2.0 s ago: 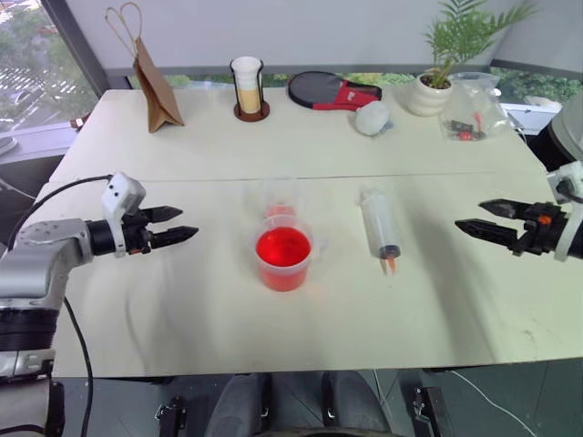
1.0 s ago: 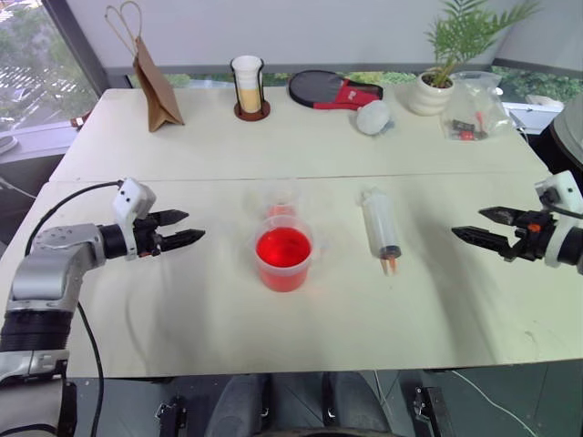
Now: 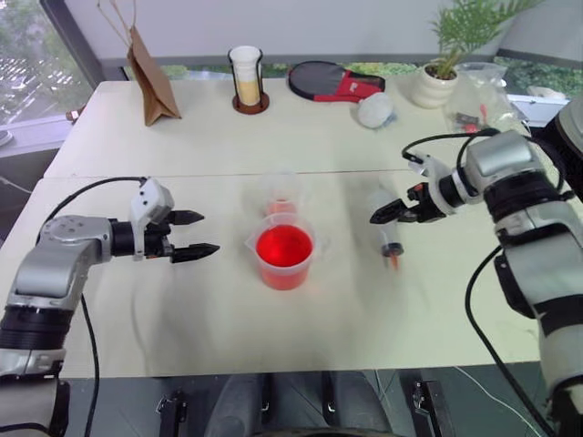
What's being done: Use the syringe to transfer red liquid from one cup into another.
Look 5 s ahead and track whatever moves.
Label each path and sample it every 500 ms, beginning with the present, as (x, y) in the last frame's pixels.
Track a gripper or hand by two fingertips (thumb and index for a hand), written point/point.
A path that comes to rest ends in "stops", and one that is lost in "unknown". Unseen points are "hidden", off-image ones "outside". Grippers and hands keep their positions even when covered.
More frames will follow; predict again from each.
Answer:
clear plastic syringe: (381, 226) (385, 215) (338, 115) (299, 143) (287, 166) (285, 176) (283, 182) (289, 186) (291, 181) (282, 182) (305, 142)
left gripper: (220, 247)/(205, 217) (221, 239)/(204, 211) (226, 164)/(208, 132) (246, 131)/(232, 88) (271, 122)/(264, 68) (265, 118)/(262, 67) (282, 126)/(288, 92) (290, 131)/(294, 121) (289, 118)/(293, 108) (272, 131)/(271, 95) (230, 123)/(221, 101)
right gripper: (370, 221)/(377, 214) (368, 213)/(376, 207) (321, 120)/(341, 110) (282, 154)/(303, 137) (270, 179)/(291, 159) (269, 187)/(290, 168) (267, 191)/(289, 172) (271, 195)/(293, 177) (275, 194)/(297, 176) (267, 200)/(288, 182) (286, 162)/(311, 145)
human hand: outside outside outside outside outside (569, 129)/(562, 121) (562, 131)/(548, 126) outside outside outside outside

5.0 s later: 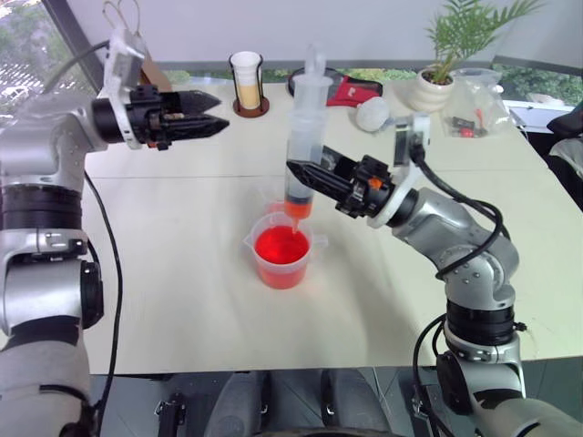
clear plastic syringe: (305, 142) (301, 99) (281, 109) (276, 116) (277, 120) (276, 125) (273, 130) (271, 135) (274, 124) (277, 113) (306, 133)
left gripper: (230, 123)/(221, 101) (236, 112)/(223, 92) (256, 17)/(240, 0) (273, 45)/(261, 20) (277, 52)/(274, 36) (276, 61)/(275, 48) (273, 73)/(273, 61) (271, 84)/(271, 73) (254, 87)/(249, 73) (238, 91)/(228, 73) (226, 143)/(215, 126)
right gripper: (286, 162)/(311, 145) (283, 106)/(304, 97) (266, 119)/(287, 108) (261, 128)/(282, 115) (262, 132)/(283, 119) (261, 136)/(282, 121) (259, 140)/(280, 125) (257, 143)/(278, 127) (260, 131)/(281, 116) (263, 118)/(284, 105) (292, 131)/(311, 122)
human hand: outside (577, 173)/(566, 181) (581, 170)/(579, 178) (581, 166)/(575, 175) (581, 166)/(573, 175) (581, 166)/(573, 175) (581, 167)/(574, 176) (581, 168)/(574, 177) (580, 166)/(572, 175) (580, 165)/(571, 174) (581, 168)/(574, 178)

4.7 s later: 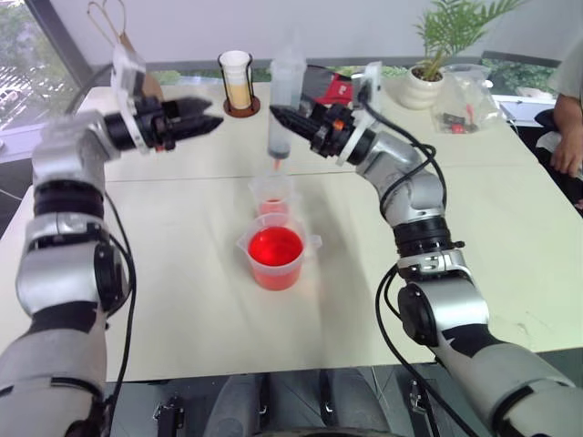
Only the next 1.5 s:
clear plastic syringe: (284, 105) (320, 151) (356, 198) (373, 225)
left gripper: (224, 118)/(213, 102) (228, 160)/(217, 142) (232, 201)/(221, 182) (232, 229)/(221, 209)
right gripper: (269, 106)/(291, 96) (307, 147)/(324, 140) (345, 187)/(357, 183) (370, 212)/(377, 209)

